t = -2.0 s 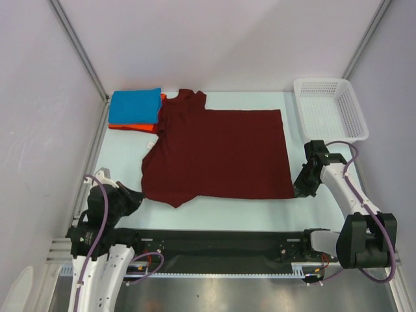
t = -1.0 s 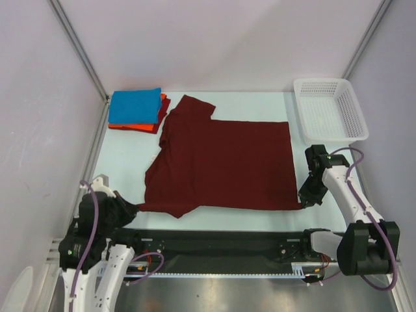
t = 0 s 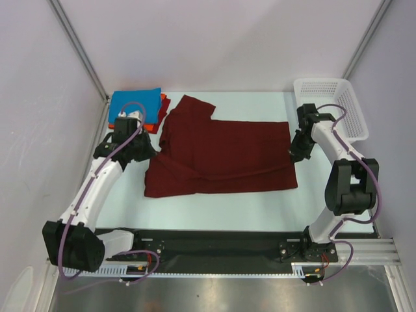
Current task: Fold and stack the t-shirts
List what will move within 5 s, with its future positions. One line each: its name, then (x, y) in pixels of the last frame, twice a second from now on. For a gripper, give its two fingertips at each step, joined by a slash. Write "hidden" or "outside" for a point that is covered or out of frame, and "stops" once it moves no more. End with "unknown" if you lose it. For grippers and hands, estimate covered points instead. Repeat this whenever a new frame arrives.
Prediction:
robot's left gripper: (156, 153)/(156, 153) (160, 146)/(160, 146) (163, 143)/(163, 143) (163, 144)/(166, 143) (140, 165)/(157, 154) (147, 195)/(160, 181) (145, 195)/(155, 183) (146, 190)/(147, 190) (132, 202)/(144, 188) (153, 171)/(164, 162) (178, 173)/(184, 168)
robot's right gripper: (293, 162)/(293, 162) (295, 163)/(295, 163) (292, 165)/(292, 165) (290, 163)/(291, 163) (289, 163)/(302, 168) (291, 184)/(303, 192) (292, 184)/(299, 190) (296, 189)/(296, 189) (291, 188)/(304, 196) (285, 167)/(300, 173) (284, 165)/(299, 171)

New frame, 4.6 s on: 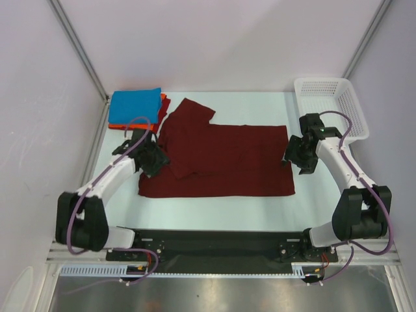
robot's left gripper: (160, 172)/(169, 164) (178, 174)/(184, 169) (177, 179)/(181, 175) (177, 174)/(177, 174) (191, 155)/(191, 154) (195, 146)/(207, 143) (157, 140)/(166, 136) (156, 143)/(166, 137) (157, 147)/(165, 142) (156, 142)/(156, 142) (140, 138)/(148, 134)
robot's right gripper: (284, 166)/(299, 172) (284, 165)/(299, 171) (284, 165)/(299, 171) (284, 166)/(299, 172) (281, 160)/(296, 166) (275, 144)/(288, 150) (268, 141)/(281, 146) (266, 145)/(279, 149) (265, 145)/(279, 150) (264, 153)/(274, 156) (264, 157)/(273, 160)

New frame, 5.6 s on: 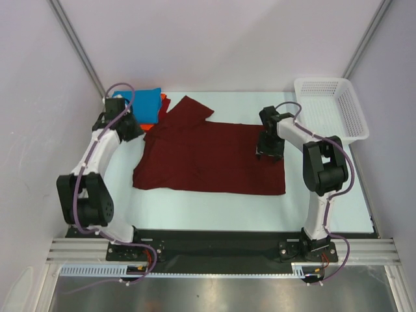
dark red t-shirt: (207, 153) (207, 153) (210, 157) (212, 160) stops
robot's left gripper: (138, 136)/(143, 133) (150, 174)/(157, 169) (146, 185)/(154, 179) (144, 201)/(153, 194) (136, 166)/(150, 156) (161, 91)/(172, 88) (178, 85)/(189, 84) (188, 104)/(199, 99) (184, 104)/(193, 98) (183, 110)/(190, 99) (180, 105)/(187, 96)
robot's right gripper: (261, 160)/(273, 162) (263, 171)/(277, 173) (273, 176)/(288, 180) (278, 184)/(293, 188) (280, 157)/(297, 162) (277, 130)/(287, 134) (269, 129)/(280, 132) (271, 142)/(282, 145) (272, 146)/(283, 149) (272, 149)/(283, 154) (270, 149)/(281, 154)

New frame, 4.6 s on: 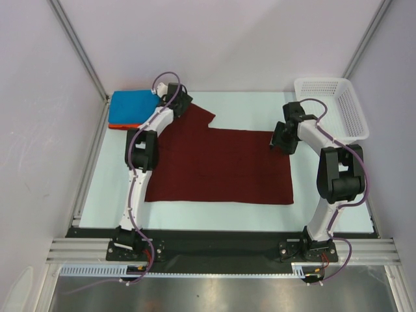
robot's left gripper: (183, 110)/(189, 100) (178, 108)/(185, 99) (175, 118)/(182, 107) (169, 134)/(178, 124) (165, 113)/(173, 109) (165, 113)/(171, 111) (165, 119)/(171, 117) (162, 122)/(171, 119) (162, 124)/(171, 121) (165, 124)/(165, 124) (170, 123)/(170, 123)
robot's right gripper: (271, 149)/(282, 153) (270, 149)/(281, 154) (269, 149)/(280, 153) (268, 146)/(279, 150) (267, 148)/(278, 152) (266, 149)/(277, 153) (266, 150)/(277, 154) (265, 153)/(276, 157) (266, 153)/(277, 157) (268, 153)/(279, 158) (277, 134)/(285, 137)

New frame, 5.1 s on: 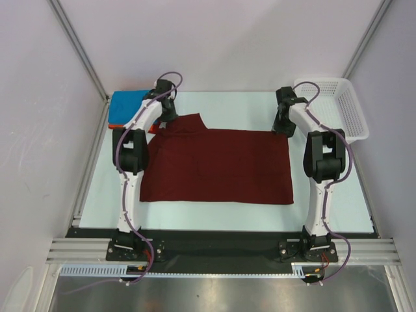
dark red t-shirt: (213, 164) (213, 163) (213, 162) (211, 160) (211, 159) (211, 162) (212, 170) (213, 174) stops
robot's left gripper: (172, 121)/(172, 121) (178, 108)/(178, 108) (180, 108)/(180, 108) (181, 97)/(181, 97) (176, 95)/(176, 95) (167, 108)/(167, 108) (156, 127)/(156, 127) (150, 152)/(150, 152) (149, 167)/(149, 167) (144, 170)/(153, 168) (173, 161)/(182, 159)
robot's right gripper: (278, 135)/(286, 137) (279, 133)/(286, 135) (281, 130)/(288, 133) (284, 130)/(284, 130) (286, 133)/(286, 133) (289, 136)/(289, 136) (292, 146)/(292, 146) (289, 159)/(289, 159) (286, 166)/(287, 167) (280, 159)/(286, 162) (271, 155)/(278, 157)

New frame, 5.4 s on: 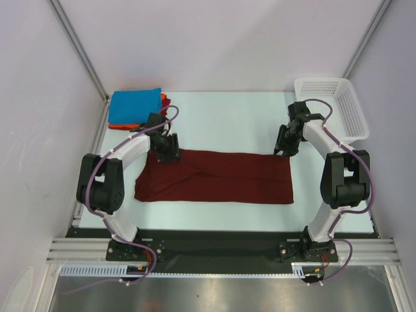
robot's left gripper: (173, 162)/(182, 160) (180, 163)/(186, 162) (182, 163)/(182, 163) (184, 171)/(184, 171) (185, 193)/(191, 193) (180, 164)/(185, 164) (173, 179)/(177, 178) (170, 194)/(174, 194) (169, 174)/(171, 173) (166, 173)/(169, 171) (177, 163)/(180, 162)
robot's right gripper: (274, 154)/(281, 156) (275, 156)/(282, 159) (275, 156)/(281, 159) (273, 157)/(280, 159) (272, 160)/(278, 163) (273, 159)/(280, 161) (275, 157)/(282, 159) (272, 159)/(278, 161) (269, 158)/(276, 160) (268, 161)/(276, 163) (269, 166)/(278, 170)

